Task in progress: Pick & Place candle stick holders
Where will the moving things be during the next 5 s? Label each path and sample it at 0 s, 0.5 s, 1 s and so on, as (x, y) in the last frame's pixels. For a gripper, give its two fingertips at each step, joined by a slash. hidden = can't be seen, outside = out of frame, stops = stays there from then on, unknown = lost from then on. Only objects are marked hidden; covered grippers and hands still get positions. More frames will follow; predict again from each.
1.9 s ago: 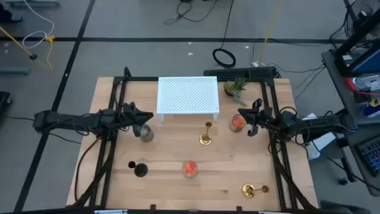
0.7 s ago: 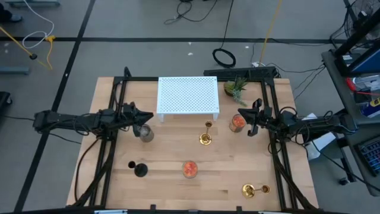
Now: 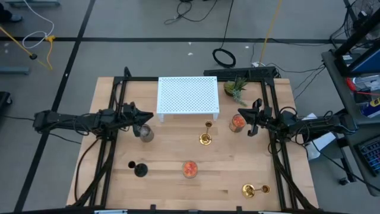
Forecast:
robot's left gripper: (154, 114)/(154, 116) (154, 114)/(154, 116) (154, 114)/(154, 116) (154, 114)/(154, 116) (154, 114)/(154, 116) (153, 113)/(154, 115) (154, 119)/(154, 121) (154, 116)/(154, 123) (149, 113)/(149, 120) (147, 117)/(147, 123) (149, 125)/(151, 132)
robot's right gripper: (237, 112)/(237, 112) (237, 112)/(237, 112) (237, 112)/(237, 112) (237, 112)/(237, 112) (237, 112)/(237, 112) (239, 111)/(239, 110) (238, 115)/(238, 114) (235, 119)/(236, 112) (232, 121)/(233, 114) (231, 122)/(231, 114) (230, 125)/(230, 117)

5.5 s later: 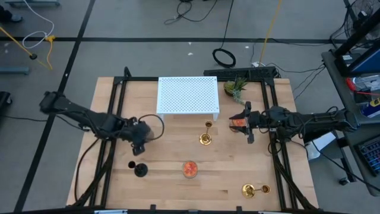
gray glass candle holder: (145, 133) (145, 133) (143, 134) (146, 131) (149, 128) (158, 107) (165, 88) (166, 82) (166, 82) hidden hidden
robot's left gripper: (145, 136)/(147, 142) (143, 135)/(144, 141) (143, 139)/(143, 140) (145, 141)/(145, 142) (146, 136)/(146, 136) (156, 108)/(156, 108) (167, 89)/(167, 89) (167, 85)/(167, 85) (168, 85)/(168, 85) (168, 84)/(169, 85) (170, 83)/(171, 85)

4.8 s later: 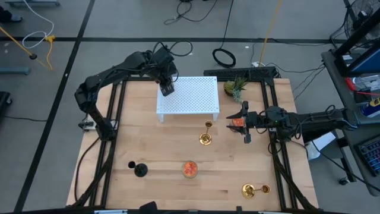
glass holder with orange candle: (189, 169) (189, 169) (189, 169) (189, 169) (189, 169) (189, 169) (189, 169) (188, 167) (186, 162) (186, 149) (187, 120)
robot's left gripper: (170, 82)/(170, 84) (169, 81)/(170, 84) (166, 83)/(167, 86) (172, 119)/(172, 122) (183, 150)/(182, 153) (188, 158)/(187, 161) (193, 159)/(192, 163) (191, 157)/(190, 160) (190, 153)/(190, 153) (187, 141)/(187, 141) (186, 107)/(186, 107)
robot's right gripper: (227, 126)/(226, 118) (227, 126)/(226, 118) (227, 126)/(226, 118) (226, 131)/(225, 124) (226, 134)/(225, 126) stops

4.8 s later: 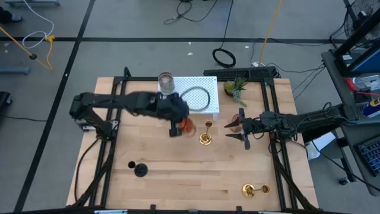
glass holder with orange candle: (187, 127) (187, 106) (188, 85) stops
robot's left gripper: (186, 117)/(186, 117) (186, 89)/(186, 89) (184, 75)/(184, 76) (186, 74)/(186, 74) (186, 74)/(186, 74) (186, 73)/(186, 74) (186, 70)/(187, 74) (182, 66)/(183, 72) (169, 93)/(168, 99) (173, 114)/(173, 120) (174, 117)/(173, 123)
robot's right gripper: (225, 135)/(224, 127) (225, 135)/(224, 127) (225, 135)/(224, 127) (225, 135)/(224, 127) (226, 136)/(225, 128) (226, 135)/(225, 128) (225, 131)/(225, 124) (228, 122)/(229, 113) (235, 127)/(237, 119) (240, 130)/(243, 123) (241, 130)/(242, 124)

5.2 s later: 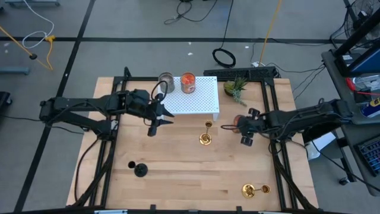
smoky glass holder with orange candle: (239, 124) (242, 125) (232, 127) (223, 119) (214, 103) (210, 88) (211, 82) (208, 84) (207, 85) (209, 86) (210, 86)
robot's left gripper: (174, 117)/(173, 123) (174, 117)/(173, 123) (174, 120)/(173, 126) (173, 126)/(172, 132) stops
robot's right gripper: (241, 130)/(242, 125) (240, 129)/(240, 129) (232, 131)/(232, 131) (225, 131)/(225, 131) (216, 109)/(216, 109) (210, 91)/(210, 91) (210, 84)/(210, 84) (209, 87)/(209, 87) (205, 89)/(205, 89) (206, 90)/(206, 89) (201, 86)/(202, 83)

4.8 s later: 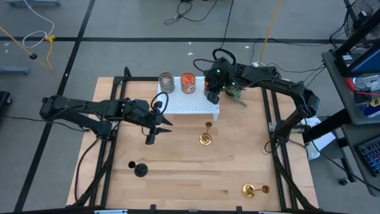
robot's left gripper: (173, 125)/(172, 131) (173, 125)/(171, 131) (173, 125)/(172, 131) (173, 125)/(172, 131) (173, 125)/(172, 131) (168, 122)/(168, 127) (160, 123)/(159, 129) stops
robot's right gripper: (205, 90)/(206, 87) (202, 88)/(204, 83) (203, 99)/(204, 94) (204, 98)/(205, 93) (204, 94)/(205, 89) (207, 101)/(208, 95) (217, 126)/(216, 120) (213, 134)/(213, 129) (208, 136)/(208, 131) (203, 138)/(203, 133) (203, 134)/(203, 133)

